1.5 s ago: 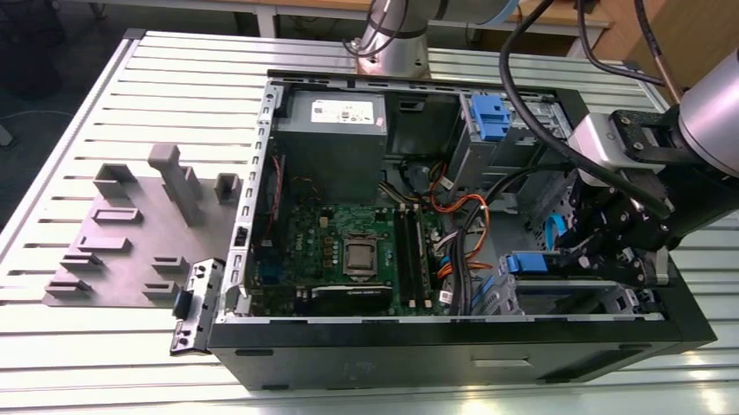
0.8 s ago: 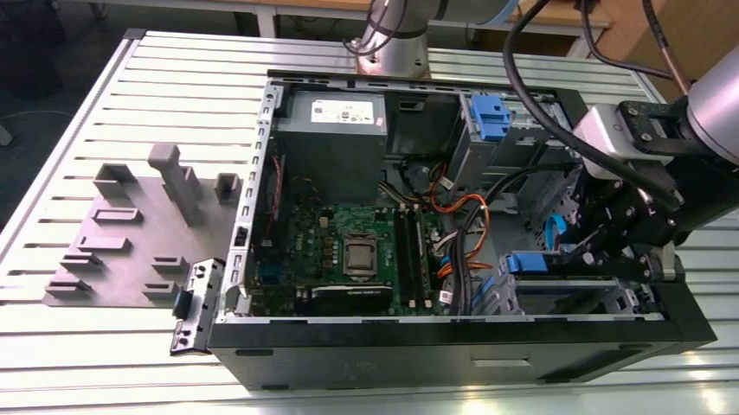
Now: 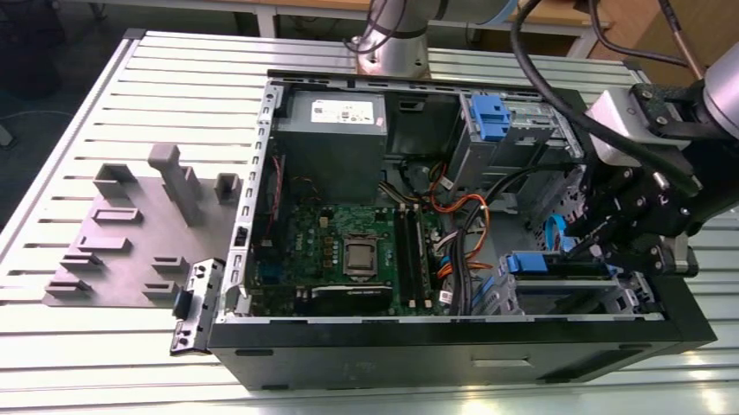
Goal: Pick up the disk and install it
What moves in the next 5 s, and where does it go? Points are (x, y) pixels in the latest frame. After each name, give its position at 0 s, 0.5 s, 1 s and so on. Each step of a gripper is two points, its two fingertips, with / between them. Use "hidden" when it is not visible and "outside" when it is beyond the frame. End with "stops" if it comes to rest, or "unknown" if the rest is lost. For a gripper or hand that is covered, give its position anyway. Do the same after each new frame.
gripper: (577, 236)/(584, 255) (581, 232)/(588, 250) (582, 231)/(588, 250) (584, 229)/(590, 248) (585, 229)/(592, 248) (587, 229)/(594, 248) (591, 229)/(597, 248) (590, 227)/(597, 246) stops

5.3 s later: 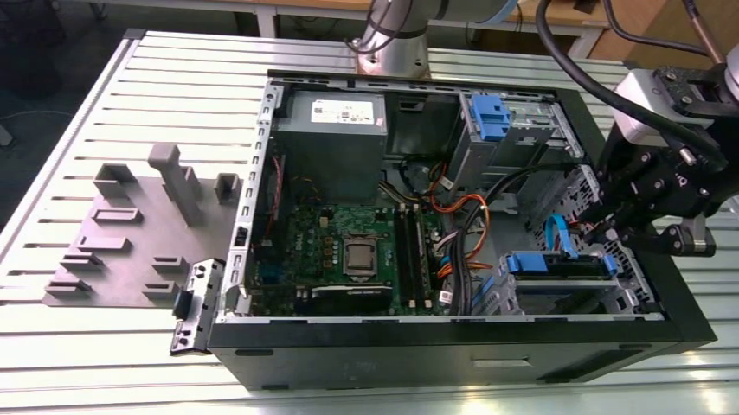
gripper: (592, 222)/(599, 239) (591, 219)/(597, 237) (588, 217)/(595, 235) (588, 217)/(595, 235) (587, 214)/(596, 238) (586, 208)/(599, 244) (589, 207)/(604, 246) (591, 207)/(606, 245) stops

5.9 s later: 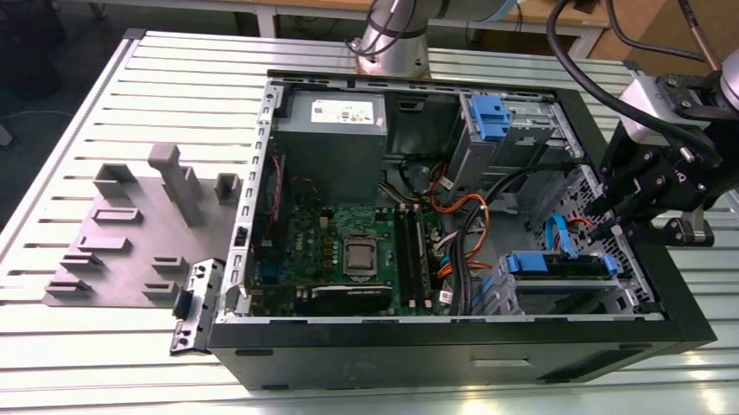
gripper: (597, 215)/(605, 235) (597, 215)/(605, 235) (600, 222)/(602, 228) (600, 222)/(602, 228) (603, 219)/(605, 224) (604, 217)/(606, 223) (603, 217)/(605, 223) (602, 219)/(604, 224) (602, 225)/(604, 230) (603, 231)/(606, 237) (605, 237)/(607, 243)

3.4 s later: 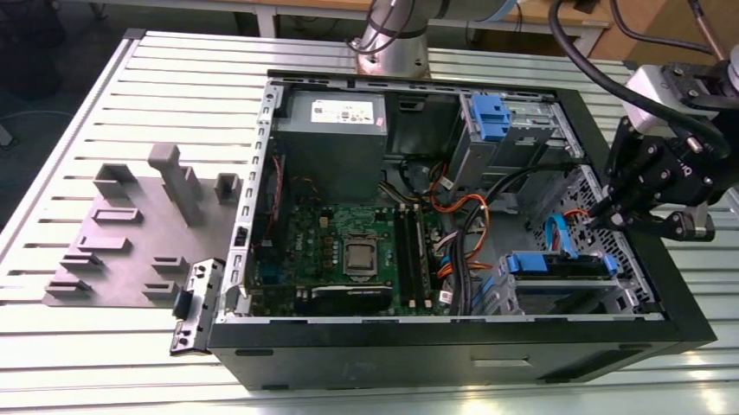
multicolored SATA power cable: (576, 221) (576, 224) (576, 228) (576, 231) (576, 234) stops
gripper: (602, 218)/(604, 224) (602, 223)/(604, 229) (603, 230)/(605, 236) (604, 236)/(607, 242) (606, 241)/(609, 247) (608, 244)/(610, 250) (610, 247)/(612, 254) (609, 250)/(611, 256) stops

